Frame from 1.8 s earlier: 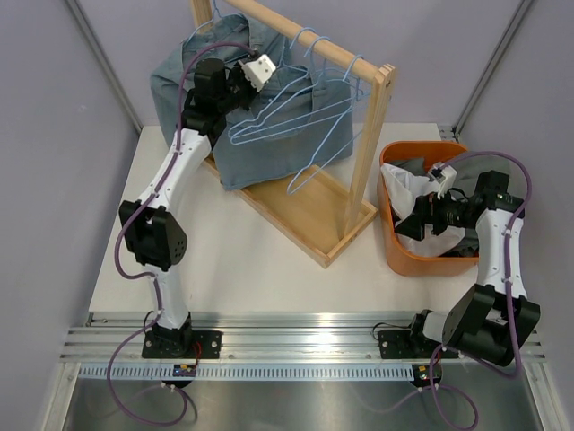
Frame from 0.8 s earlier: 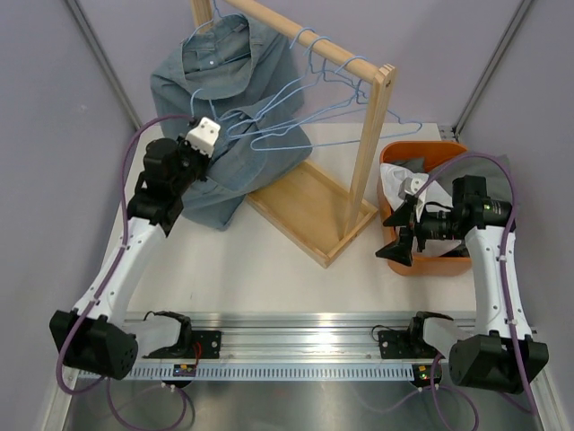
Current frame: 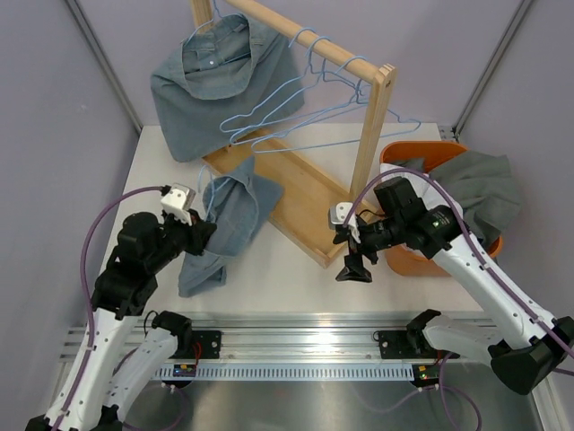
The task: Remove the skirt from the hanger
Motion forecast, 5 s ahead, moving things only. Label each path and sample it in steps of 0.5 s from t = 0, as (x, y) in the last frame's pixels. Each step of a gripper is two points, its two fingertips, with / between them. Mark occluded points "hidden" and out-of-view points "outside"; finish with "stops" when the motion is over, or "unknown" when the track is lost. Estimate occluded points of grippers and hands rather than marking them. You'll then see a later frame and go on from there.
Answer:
blue denim skirt: (228, 224) (245, 237) (262, 249) (262, 250) (264, 251) (270, 256) (276, 265) (278, 267) (278, 266) (279, 265) (281, 259)
light blue wire hanger: (215, 214) (240, 226) (264, 239) (267, 238) (267, 238) (273, 245) (280, 255) (282, 256) (283, 255) (283, 253) (283, 245)
robot's left gripper: (214, 224)/(216, 224) (247, 251)/(248, 252) (267, 253)/(269, 255) (271, 253)/(272, 254) (271, 253)/(272, 254) (280, 240)/(283, 244) (282, 242)/(288, 253) (285, 240)/(293, 255) (290, 252)/(298, 264) (300, 257)/(301, 258) (288, 234)/(288, 235)
robot's right gripper: (336, 277)/(333, 244) (311, 251)/(321, 219) (309, 241)/(323, 219) (310, 232)/(321, 221) (311, 218)/(311, 218) (301, 218)/(301, 218) (300, 219)/(300, 219) (299, 221)/(299, 221) (301, 219)/(301, 219) (305, 217)/(305, 217) (313, 204)/(313, 204)

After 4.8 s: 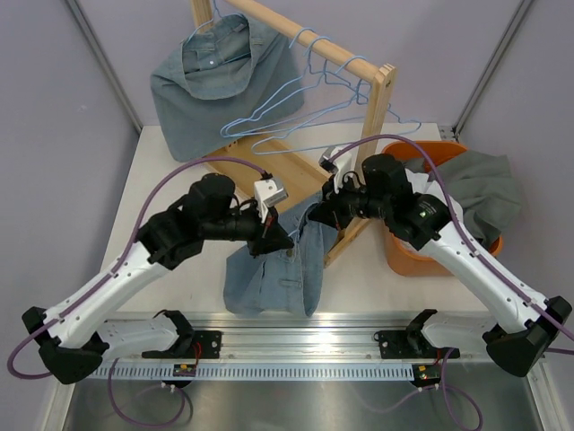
blue denim skirt: (281, 260) (280, 256) (280, 253) (283, 252) (285, 251) (287, 251) (288, 251) (292, 234) (296, 213) (303, 219) (310, 237)
light blue wire hanger: (283, 247) (283, 242) (283, 238) (284, 238) (285, 237) (283, 238) (280, 239) (280, 226) (281, 211) (279, 213) (277, 225)
robot's left gripper: (294, 244)/(294, 244) (295, 232)/(295, 233) (299, 231)/(300, 232) (299, 223)/(299, 224) (293, 230)/(294, 231) (293, 225)/(293, 226) (277, 213)/(278, 213) (279, 196)/(279, 196) (286, 168)/(286, 168) (284, 157)/(284, 157) (291, 169)/(291, 169)
robot's right gripper: (311, 214)/(311, 214) (298, 208)/(298, 208) (290, 201)/(290, 201) (314, 183)/(314, 183) (302, 202)/(302, 202) (300, 208)/(305, 187) (330, 261)/(320, 230) (302, 295)/(287, 270) (285, 304)/(272, 288) (258, 285)/(247, 267) (251, 276)/(239, 255)

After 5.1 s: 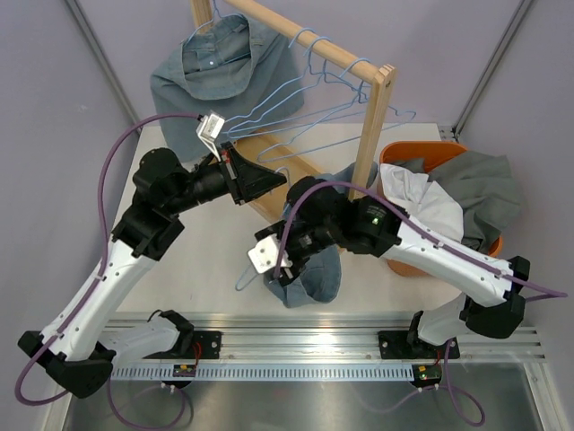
light blue wire hanger: (276, 228) (258, 246) (247, 258) (255, 267) (268, 269) (286, 258) (304, 248) (309, 242) (301, 239) (287, 248) (279, 255)
robot's left gripper: (285, 176)/(285, 176) (262, 213)/(263, 214) (250, 235)/(250, 236) (247, 236)/(247, 237) (254, 218)/(258, 235) (245, 213)/(256, 248) (256, 238)/(262, 266) (266, 252)/(267, 254) (256, 252)/(257, 252) (244, 262)/(244, 262) (237, 265)/(237, 265)
robot's right gripper: (267, 272)/(255, 249) (315, 245)/(311, 220) (293, 247)/(286, 220) (266, 263)/(258, 245) (280, 254)/(280, 254) (308, 248)/(308, 248) (316, 239)/(316, 239) (319, 237)/(319, 237) (317, 239)/(316, 232) (318, 248)/(314, 222) (327, 236)/(326, 204)

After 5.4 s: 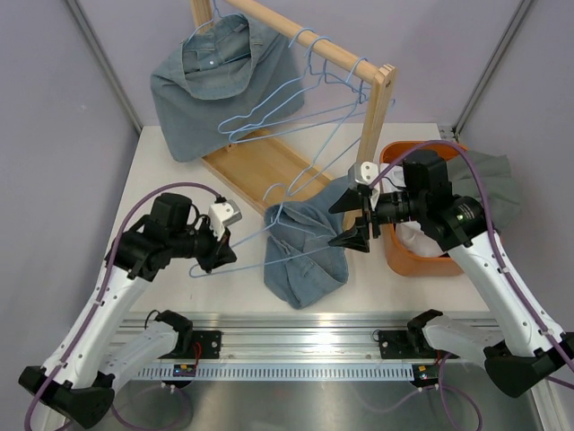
light blue wire hanger: (270, 241) (265, 216) (228, 151) (245, 113) (261, 79) (277, 56) (285, 41) (287, 40) (292, 81) (295, 93) (285, 88)
robot's left gripper: (236, 258)/(237, 258) (241, 237)/(241, 237) (216, 170)/(216, 170) (219, 135)/(219, 135) (240, 108)/(241, 108) (256, 81)/(256, 81) (263, 70)/(264, 70) (256, 67)/(257, 67) (253, 102)/(253, 103) (235, 94)/(257, 116) (174, 120)/(213, 135)
robot's right gripper: (329, 241)/(329, 211) (335, 255)/(335, 224) (336, 258)/(336, 226) (337, 261)/(336, 230) (338, 265)/(336, 234) (339, 267)/(337, 235) (339, 268)/(337, 236) (339, 269)/(337, 237) (338, 268)/(336, 237) (338, 271)/(335, 241) (323, 287)/(321, 253)

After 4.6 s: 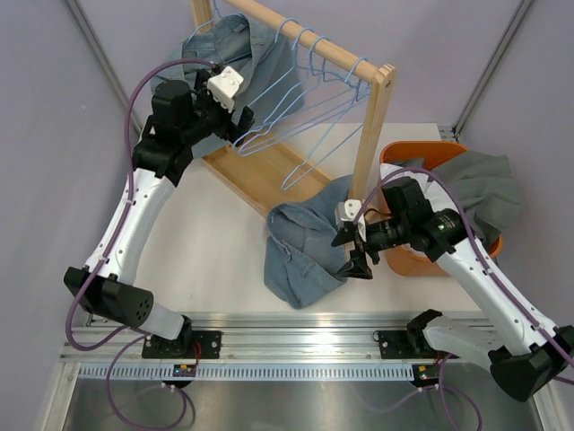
blue denim skirt: (308, 246) (308, 246) (308, 246) (309, 244) (323, 243) (357, 236) (403, 216) (447, 182) (447, 190) (432, 212) (436, 212)
light blue wire hanger: (296, 95) (284, 87) (291, 94) (290, 92) (288, 91) (290, 92) stops
robot's left gripper: (225, 96)/(253, 119) (161, 138)/(202, 150) (166, 182)/(204, 189) (169, 187)/(206, 194) (168, 184)/(206, 191) (162, 169)/(202, 176) (165, 169)/(204, 177) (168, 168)/(207, 177) (171, 167)/(209, 176) (171, 149)/(209, 155) (166, 79)/(204, 76)
robot's right gripper: (335, 275)/(331, 246) (315, 284)/(316, 251) (308, 274)/(315, 253) (309, 272)/(309, 272) (357, 249)/(357, 249) (403, 181)/(403, 181) (482, 112)/(482, 112) (554, 67)/(554, 67) (477, 115)/(477, 115) (406, 199)/(406, 199) (403, 202)/(413, 202)

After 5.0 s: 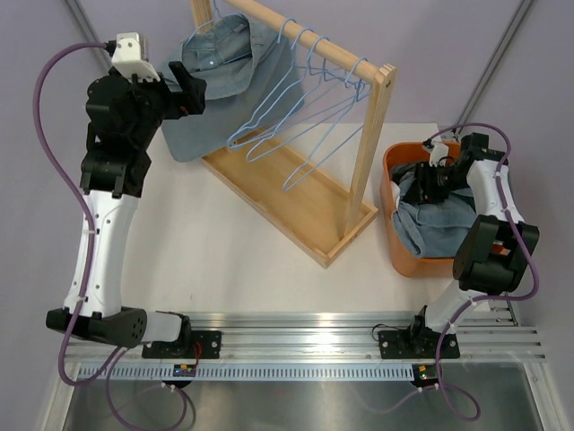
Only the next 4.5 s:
grey-blue denim skirt: (222, 84) (222, 84) (223, 84) (233, 83) (251, 79) (257, 79) (253, 84) (250, 94) (247, 111) (244, 126)
light blue wire hanger: (218, 34) (218, 34) (218, 34) (222, 34) (234, 30) (243, 27) (246, 26) (250, 33) (250, 52) (245, 70)
robot's left gripper: (166, 84)/(203, 81) (186, 33)/(216, 29) (189, 22)/(213, 27) (193, 31)/(207, 36) (197, 34)/(199, 35) (209, 38)/(209, 38) (218, 23)/(218, 23) (231, 29)/(231, 29) (238, 55)/(238, 56) (227, 85)/(227, 85)
robot's right gripper: (403, 203)/(412, 203) (410, 202)/(429, 193) (406, 208)/(422, 198) (404, 212)/(420, 203) (403, 212)/(418, 204) (402, 213)/(418, 205) (401, 214)/(416, 207) (400, 216)/(415, 209) stops

